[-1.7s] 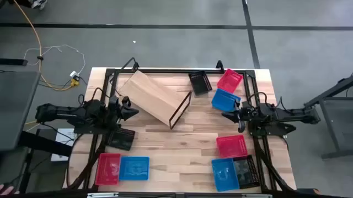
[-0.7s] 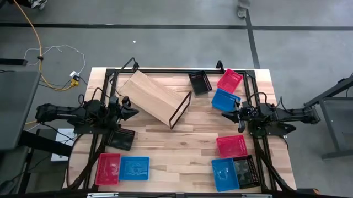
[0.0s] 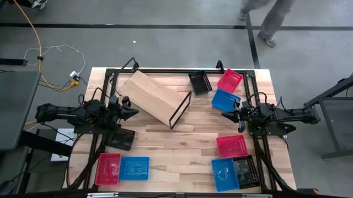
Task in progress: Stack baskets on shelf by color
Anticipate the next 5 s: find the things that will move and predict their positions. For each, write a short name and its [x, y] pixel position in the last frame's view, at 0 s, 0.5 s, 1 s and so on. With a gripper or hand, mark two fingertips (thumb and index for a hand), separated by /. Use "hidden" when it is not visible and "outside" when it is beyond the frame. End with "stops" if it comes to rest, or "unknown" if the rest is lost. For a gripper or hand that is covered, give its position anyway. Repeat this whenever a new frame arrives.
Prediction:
black plastic basket: [121, 139] [121, 139] [121, 139] [121, 139] [121, 139] [121, 139] [121, 139] [121, 139] [121, 139] [124, 135] [129, 128]
robot's left gripper: [138, 112]/[138, 112] [138, 112]/[138, 112] [138, 112]/[138, 112] [138, 112]/[138, 112] [138, 109]/[138, 109] [139, 98]/[139, 100] [136, 114]/[136, 122] [126, 136]/[132, 141] [128, 139]/[136, 141] [132, 138]/[137, 140] [140, 132]/[140, 132]

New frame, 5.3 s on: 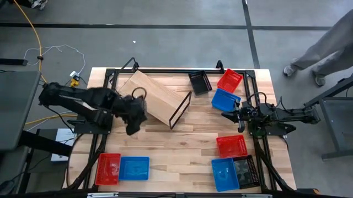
black plastic basket: [134, 110] [146, 88] [137, 87] stops
robot's left gripper: [141, 119]/[141, 119] [137, 103]/[137, 103] [130, 101]/[130, 101] [133, 100]/[133, 100] [133, 99]/[133, 99] [133, 98]/[132, 99] [136, 93]/[134, 97] [138, 92]/[137, 97] [153, 98]/[153, 98] [149, 98]/[149, 98] [142, 100]/[142, 100]

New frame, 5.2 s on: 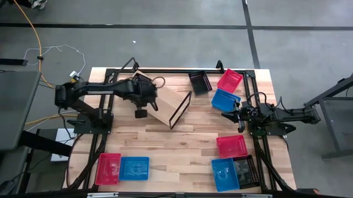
black plastic basket: [200, 83] [200, 83] [200, 83] [200, 83] [200, 83] [200, 83] [201, 74] [199, 64] [188, 68] [179, 79] [174, 85]
robot's left gripper: [146, 104]/[146, 104] [155, 96]/[155, 96] [150, 97]/[150, 97] [150, 97]/[150, 97] [150, 96]/[150, 96] [150, 97]/[150, 97] [150, 99]/[150, 99] [149, 72]/[150, 75] [166, 64]/[171, 73] [163, 65]/[169, 73] [159, 68]/[166, 76]
robot's right gripper: [221, 114]/[221, 114] [223, 109]/[223, 109] [240, 84]/[240, 84] [215, 88]/[218, 88] [205, 79]/[210, 79] [203, 84]/[209, 84] [206, 83]/[207, 83] [210, 61]/[210, 61] [200, 68]/[200, 68] [190, 77]/[190, 77] [185, 83]/[185, 83]

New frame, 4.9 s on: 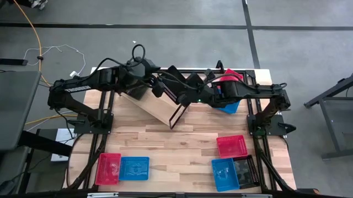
black plastic basket: [175, 84] [172, 86] [169, 85] [162, 85] [149, 89] [139, 91] [135, 87] [136, 89] [138, 89] stops
human hand: outside outside outside outside outside outside [107, 193]/[100, 188] [115, 186]/[109, 180] [116, 186]/[110, 179] [116, 185]/[109, 182] [117, 184]/[108, 182]
robot's left gripper: [160, 68]/[166, 75] [162, 71]/[163, 73] [160, 70]/[160, 70] [155, 66]/[155, 66] [149, 77]/[149, 77] [141, 78]/[141, 78] [142, 75]/[142, 75] [144, 78]/[144, 78] stops
robot's right gripper: [186, 82]/[186, 82] [184, 84]/[184, 84] [183, 88]/[187, 83] [214, 85]/[221, 78] [225, 85]/[232, 79] stops

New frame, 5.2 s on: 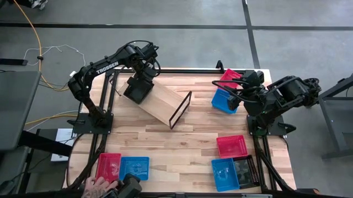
black plastic basket: [245, 172] [245, 172] [245, 172] [245, 172] [245, 172] [245, 172] [245, 172] [245, 172] [245, 172] [243, 167] [238, 160]
red plastic basket: [232, 146] [232, 146] [232, 146] [232, 146] [232, 146] [232, 146] [232, 146] [232, 146] [232, 146] [229, 143] [223, 137]
robot's left gripper: [146, 76]/[145, 78] [147, 72]/[145, 77] [157, 58]/[158, 63] [163, 72]/[162, 77] [144, 78]/[144, 84] [143, 77]/[143, 82] [147, 80]/[147, 86] [148, 82]/[147, 87] [147, 80]/[147, 85] stops
robot's right gripper: [224, 86]/[232, 80] [224, 86]/[232, 81] [225, 85]/[232, 79] [224, 87]/[231, 81] [222, 89]/[228, 82] [215, 114]/[217, 107] [225, 150]/[229, 142] [239, 160]/[245, 154] [239, 162]/[247, 159] [236, 159]/[244, 157] [226, 149]/[233, 147]

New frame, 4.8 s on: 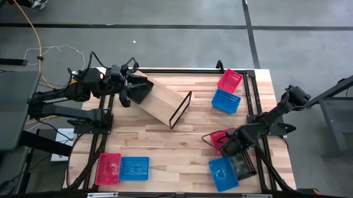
black plastic basket: [240, 163] [234, 155] [234, 155] [235, 154] [236, 154] [235, 153] [218, 132] [194, 84] [177, 63] [170, 62] [168, 64]
red plastic basket: [226, 140] [219, 133] stops
robot's left gripper: [147, 78]/[147, 84] [147, 78]/[147, 84] [147, 78]/[147, 84] [147, 78]/[147, 83] [147, 77]/[147, 83] [147, 77]/[147, 83] [145, 77]/[145, 82] [147, 65]/[150, 69] [157, 61]/[163, 65] [156, 60]/[162, 64] [158, 61]/[158, 62]
robot's right gripper: [230, 153]/[238, 151] [222, 146]/[228, 143] [236, 146]/[243, 144] [239, 148]/[246, 145] [239, 147]/[246, 144] [241, 147]/[242, 146] [224, 123]/[224, 122] [204, 67]/[204, 67] [188, 59]/[188, 59] [180, 60]/[180, 60] [180, 60]/[180, 60]

